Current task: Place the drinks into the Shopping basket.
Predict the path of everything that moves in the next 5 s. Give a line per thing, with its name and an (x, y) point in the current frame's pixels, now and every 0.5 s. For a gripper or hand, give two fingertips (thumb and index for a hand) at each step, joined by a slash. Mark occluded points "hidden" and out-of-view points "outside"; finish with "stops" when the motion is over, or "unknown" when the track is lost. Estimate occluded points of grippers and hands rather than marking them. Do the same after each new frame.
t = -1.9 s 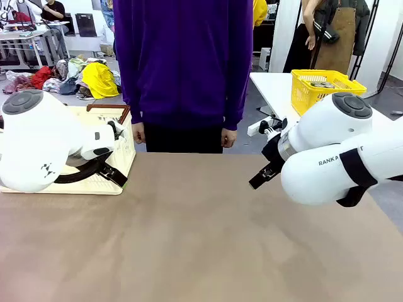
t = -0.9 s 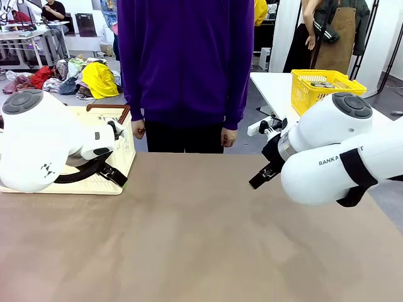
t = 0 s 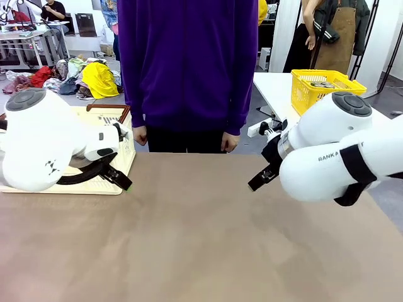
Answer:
green soda can: (324, 96) hidden (324, 96) (324, 96) (324, 96) (324, 96) (324, 96) (332, 66) (336, 40) (277, 125) (253, 185)
hand on the left: (145, 142)/(142, 144) (145, 144)/(142, 146) (145, 145)/(142, 146) (149, 147)/(146, 149) (171, 151)/(166, 153) (181, 151)/(177, 153) (177, 151)/(173, 153) (177, 151)/(173, 153) (176, 151)/(171, 153) (155, 144)/(151, 147) (146, 137)/(142, 139)
hand on the right: (222, 150)/(227, 151) (221, 151)/(226, 152) (221, 151)/(227, 152) (228, 147)/(232, 148) (246, 116)/(252, 117) (297, 84)/(304, 84) (324, 81)/(333, 80) (330, 56)/(338, 53) (332, 32)/(344, 28) (271, 115)/(286, 118) (245, 170)/(260, 181)
robot's left gripper: (127, 190)/(107, 177) (135, 190)/(115, 191) (0, 85)/(11, 116) outside stops
robot's right gripper: (280, 181)/(258, 194) (275, 194)/(255, 187) (375, 151)/(376, 119) outside outside outside stops

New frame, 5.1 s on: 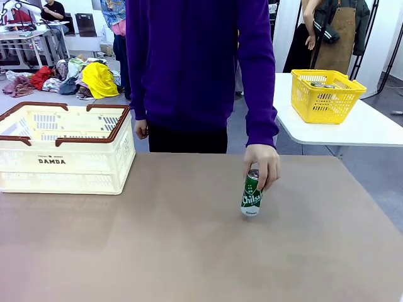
green soda can: (314, 96) (314, 96) (314, 96) (314, 96) (314, 96) (314, 96) (314, 96) (314, 96) (314, 96) (315, 91) (318, 67)
hand on the left: (145, 135)/(142, 138) (146, 137)/(143, 140) (152, 142)/(148, 145) (161, 145)/(157, 147) (165, 143)/(162, 146) (164, 143)/(160, 145) (166, 149)/(161, 151) (176, 151)/(171, 153) (175, 151)/(170, 153) stops
hand on the right: (245, 177)/(259, 189) (240, 183)/(261, 195) (244, 153)/(261, 158) (238, 143)/(242, 144) (234, 151)/(239, 152) (241, 150)/(245, 152) (241, 143)/(246, 144) (270, 114)/(277, 114) (312, 76)/(322, 73) (311, 81)/(321, 78) (312, 62)/(322, 58)
robot's left gripper: outside outside outside outside (52, 113)/(44, 140) (142, 170)/(122, 184) (143, 166)/(123, 180) (213, 156)/(185, 165) (261, 183)/(230, 179) (268, 189)/(236, 182) (272, 187)/(239, 184)

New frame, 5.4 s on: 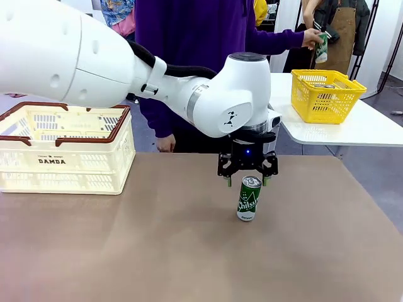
green soda can: (321, 48) (313, 62) (280, 89) (238, 124) (199, 176) (189, 196) stops
hand on the left: (172, 150)/(167, 152) (167, 150)/(162, 152) (160, 149)/(156, 151) (153, 147)/(149, 149) (147, 139)/(143, 142) (143, 136)/(140, 139) (142, 138)/(139, 141) (148, 143)/(145, 146) (154, 148)/(150, 151) (166, 144)/(162, 146) (168, 143)/(164, 145)
hand on the right: (312, 48)/(322, 42) (305, 63)/(316, 52) (273, 87)/(286, 89) (228, 123)/(245, 132) (188, 178)/(208, 188) (176, 197)/(200, 209) (173, 190)/(201, 201) (205, 167)/(221, 173) (237, 143)/(241, 145) (245, 151)/(250, 153) (246, 150)/(251, 152)
robot's left gripper: (264, 186)/(232, 185) (264, 191)/(233, 190) (267, 167)/(232, 166) (187, 132)/(152, 143) (82, 107)/(59, 138) (53, 114)/(37, 151) (62, 120)/(45, 155) (88, 115)/(63, 148) (110, 118)/(82, 149) (221, 148)/(186, 161) (259, 179)/(225, 179)

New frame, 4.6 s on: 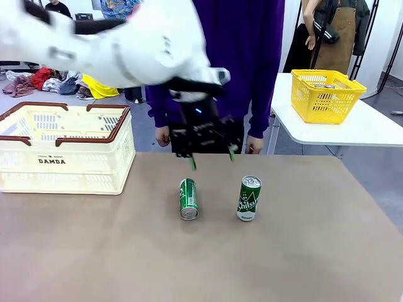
green soda can: (249, 199) (249, 199) (249, 199) (249, 199) (249, 199) (249, 199) (249, 199) (248, 195) (218, 141) (185, 125) (170, 103)
hand on the left: (167, 143)/(164, 145) (168, 143)/(164, 145) (162, 144)/(158, 147) (157, 147)/(153, 149) (155, 147)/(152, 149) (154, 148)/(150, 150) stops
hand on the right: (247, 152)/(253, 154) (246, 150)/(251, 152) (238, 143)/(242, 146) (231, 149)/(236, 150) (229, 150)/(234, 151) (228, 151)/(233, 152) stops
robot's left gripper: (231, 159)/(195, 168) (265, 179)/(231, 179) (274, 176)/(241, 177) (268, 184)/(236, 185) (266, 195)/(235, 195) (265, 196)/(235, 196) (259, 198)/(241, 198) (258, 194)/(239, 194) (231, 142)/(209, 139) (191, 119)/(168, 115) (199, 124)/(177, 120)

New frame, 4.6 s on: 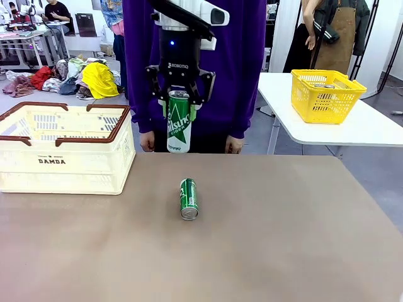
green soda can: (179, 121) (168, 98) (140, 85) (86, 85) (76, 116) (75, 145) (80, 155) (83, 160) stops
robot's left gripper: (191, 121)/(169, 117) (199, 123)/(177, 119) (139, 61)/(116, 64) (86, 77)/(67, 79) (86, 115)/(67, 117) (83, 142)/(64, 143) (88, 153)/(70, 155) (90, 155)/(72, 158) (93, 148)/(69, 152) (92, 136)/(63, 141) (89, 68)/(57, 81)

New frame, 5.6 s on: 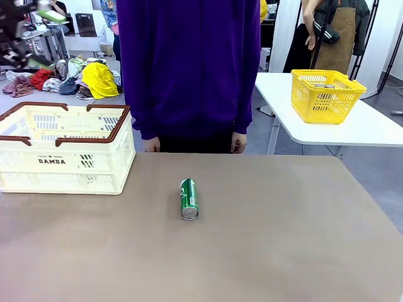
blue drink can: (317, 99) (317, 99) (317, 99) (317, 99) (317, 99) (317, 99) (314, 94) (310, 80) (305, 65) (254, 114) (242, 136)
hand on the left: (157, 151)/(153, 153) (176, 151)/(171, 154) (190, 152)/(186, 154) (189, 152)/(185, 154) (188, 152)/(184, 154) (185, 151)/(180, 154) (179, 151)/(174, 154) (173, 151)/(168, 153) (166, 150)/(162, 152) (157, 147)/(154, 149) (149, 142)/(145, 145)
hand on the right: (232, 151)/(237, 152) (268, 109)/(276, 107) (300, 75)/(309, 71) (309, 75)/(318, 75) (313, 85)/(324, 84) (312, 86)/(322, 86) (310, 84)/(320, 81) (301, 77)/(313, 77) (291, 68)/(305, 74) (247, 108)/(257, 123) (234, 131)/(249, 144)
robot's left gripper: (54, 23)/(50, 66) outside/(17, 105) outside/(18, 109) outside/(17, 110) outside/(17, 110) outside/(17, 110) (3, 69)/(20, 110) (141, 100)/(122, 129) (188, 163)/(159, 165) (189, 165)/(160, 167) (183, 164)/(153, 164)

